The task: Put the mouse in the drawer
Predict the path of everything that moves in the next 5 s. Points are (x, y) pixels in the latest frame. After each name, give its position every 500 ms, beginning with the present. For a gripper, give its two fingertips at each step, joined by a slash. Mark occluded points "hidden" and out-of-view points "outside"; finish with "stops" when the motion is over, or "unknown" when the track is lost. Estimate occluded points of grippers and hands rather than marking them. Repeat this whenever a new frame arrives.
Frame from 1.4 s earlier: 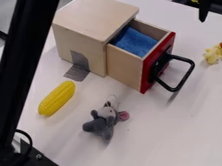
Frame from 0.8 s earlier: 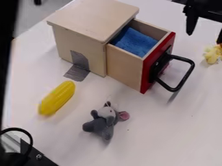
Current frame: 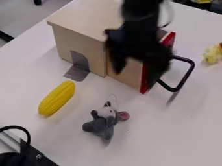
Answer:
grey plush mouse: (104, 121) (104, 121) (105, 125) (116, 98) (128, 71) (139, 48) (145, 41) (144, 37) (139, 41) (137, 44) (136, 45)
black robot gripper: (118, 73)/(148, 86) (88, 98)/(114, 109) (92, 116)/(117, 127) (105, 91)/(129, 101) (119, 67)/(141, 75) (131, 46)/(151, 53) (137, 40)/(156, 47) (137, 36)/(156, 43) (133, 40)/(151, 48) (129, 39)/(152, 47) (130, 28)/(158, 35)

